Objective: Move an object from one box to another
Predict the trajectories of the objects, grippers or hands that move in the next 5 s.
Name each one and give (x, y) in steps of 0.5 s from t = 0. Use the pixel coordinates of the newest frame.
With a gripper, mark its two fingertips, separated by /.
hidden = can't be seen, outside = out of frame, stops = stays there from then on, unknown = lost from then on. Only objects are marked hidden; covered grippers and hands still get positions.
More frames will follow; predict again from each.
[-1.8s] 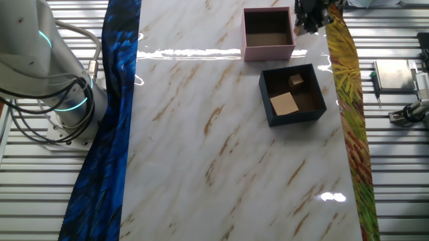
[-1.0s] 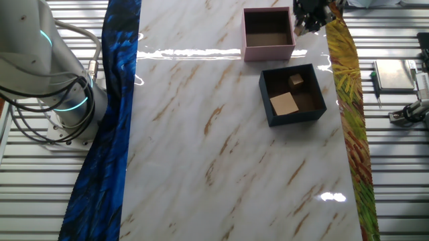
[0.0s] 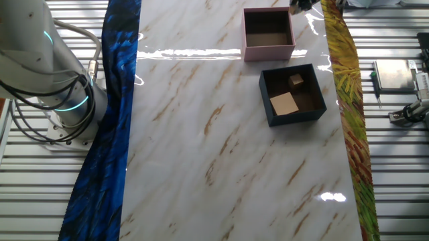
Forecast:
small wooden cube: (295, 9) (290, 11) (290, 12) (284, 14) (278, 16) (272, 23) (266, 34) (262, 42) (261, 44) hidden hidden
gripper: (292, 7)/(295, 12) (289, 9)/(292, 13) (289, 8)/(293, 13) (286, 4)/(289, 9) (279, 8)/(282, 13) (271, 19)/(273, 23) (264, 31)/(266, 35) (260, 41)/(263, 45) (261, 43)/(263, 47) (261, 42)/(265, 47) (263, 33)/(266, 38)

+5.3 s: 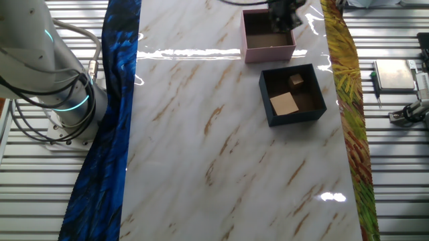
gripper: (277, 29)/(278, 31) (286, 27)/(286, 27) (286, 28)/(286, 28) (285, 28)/(285, 28) (290, 39)/(290, 39) (295, 59)/(295, 59) (293, 58)/(293, 58) (293, 58)/(293, 58) (294, 62)/(294, 62) (295, 79)/(295, 79) (296, 82)/(296, 82)

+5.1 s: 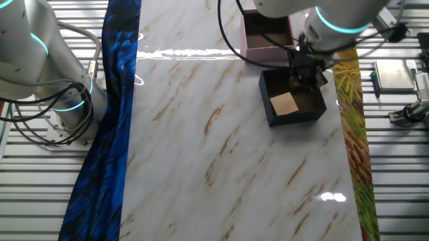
gripper: (295, 81)/(295, 81) (294, 79)/(294, 79) (294, 79)/(294, 79) (293, 81)/(294, 83) (290, 82)/(296, 94) (293, 88)/(299, 100) (289, 87)/(299, 106) stops

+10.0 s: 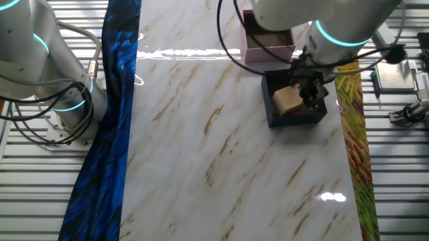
large wooden cube: (288, 102) (292, 96) (292, 96) (294, 95) (297, 91) (298, 87) (299, 83) (299, 84) (299, 78) (295, 64) (295, 65)
gripper: (295, 84)/(304, 102) (299, 79)/(308, 97) (299, 80)/(309, 97) (300, 79)/(308, 97) (306, 71)/(315, 89) (308, 64)/(316, 83) (307, 65)/(316, 84) (307, 65)/(317, 83) (308, 63)/(317, 82) (302, 46)/(310, 64) (302, 47)/(310, 65)

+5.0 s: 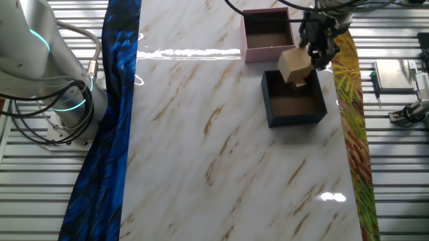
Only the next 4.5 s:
large wooden cube: (295, 65) (293, 55) (291, 46) (290, 41) (289, 35) (288, 30) (286, 25) (285, 21) (281, 10) (275, 2)
gripper: (302, 47)/(310, 65) (301, 47)/(311, 65) (298, 28)/(307, 45) (298, 23)/(305, 40) (298, 23)/(307, 40) (291, 7)/(300, 23) (289, 2)/(296, 19) (288, 2)/(297, 19) outside/(295, 9) outside/(286, 2)

